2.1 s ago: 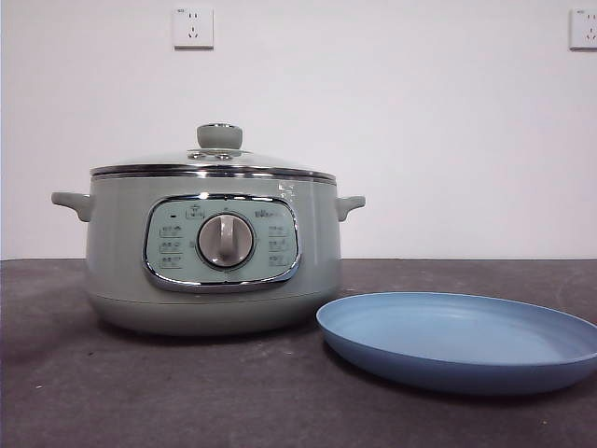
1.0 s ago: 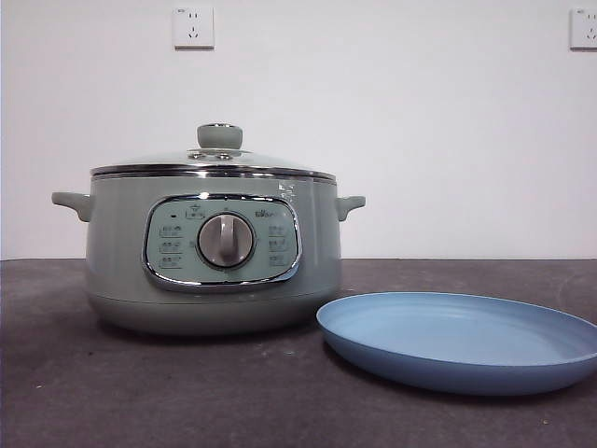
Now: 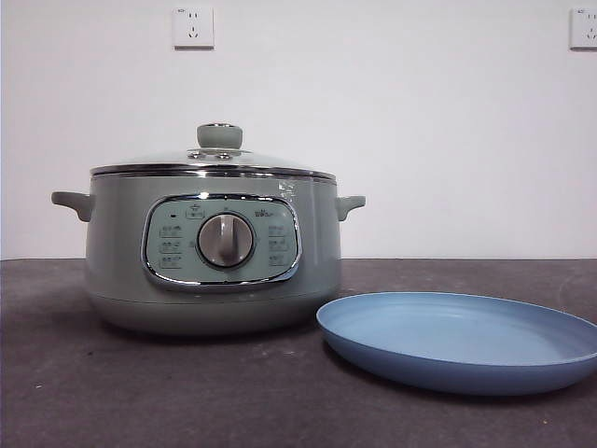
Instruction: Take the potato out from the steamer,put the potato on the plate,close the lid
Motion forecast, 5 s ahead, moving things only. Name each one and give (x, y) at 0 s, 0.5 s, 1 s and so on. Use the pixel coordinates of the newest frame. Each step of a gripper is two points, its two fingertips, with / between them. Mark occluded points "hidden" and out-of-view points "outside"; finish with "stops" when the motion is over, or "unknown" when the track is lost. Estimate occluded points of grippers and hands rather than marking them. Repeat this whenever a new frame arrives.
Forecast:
glass lid with knob: (214, 160) (214, 160) (214, 160) (214, 160) (214, 160) (214, 160) (184, 82) (94, 17) hidden hidden hidden
left gripper: outside (165, 58)/(220, 21) (189, 116)/(245, 94) (200, 142)/(253, 132) (206, 140)/(243, 140) (205, 140)/(241, 140) (173, 50)/(210, 48) outside outside outside outside
right gripper: outside outside outside outside outside outside (504, 0)/(557, 12) (352, 0)/(419, 52) (191, 53)/(274, 110) (170, 209)/(263, 233) (206, 190)/(268, 204)

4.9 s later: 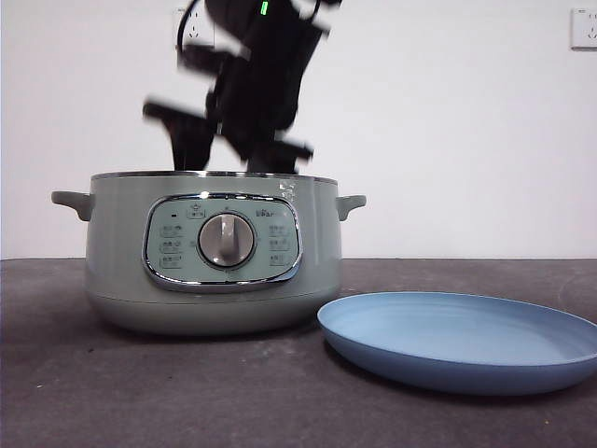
glass lid with knob: hidden hidden hidden hidden (107, 4) (195, 99) (216, 150) (215, 158) stops
orange-brown potato: hidden (396, 15) (464, 224) (455, 314) stops
left gripper: outside outside outside outside outside (183, 66)/(222, 63) (206, 127)/(242, 125) (208, 139)/(243, 137) (207, 139)/(243, 137) (207, 139)/(242, 137) (197, 132)/(239, 128)
right gripper: (190, 211)/(252, 227) (318, 43)/(386, 42) (409, 215)/(486, 205) (404, 302)/(477, 294) (389, 255)/(479, 266) (450, 98)/(541, 127) (507, 16)/(595, 45) (511, 14)/(595, 47) (511, 15)/(595, 49) (508, 19)/(595, 57) (509, 19)/(595, 57)

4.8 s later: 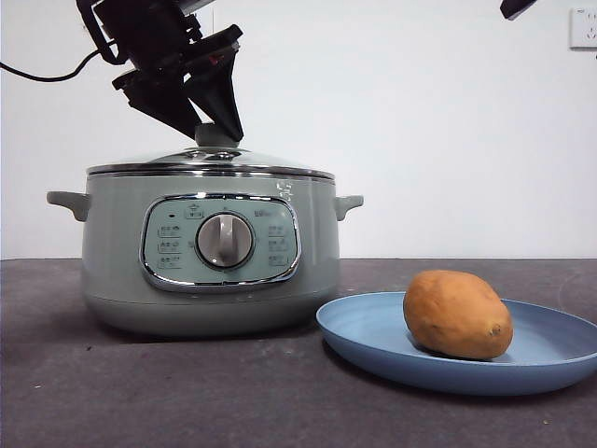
left gripper: (203, 140)/(240, 140) (185, 117)/(238, 108) outside outside outside outside outside outside outside outside outside
right gripper: (508, 19)/(595, 57) (509, 19)/(595, 58) (527, 35)/(594, 78) (555, 60)/(595, 104) (564, 68)/(595, 112) (564, 68)/(595, 112) (564, 68)/(595, 112) (564, 68)/(595, 112) (580, 51)/(595, 97) outside outside

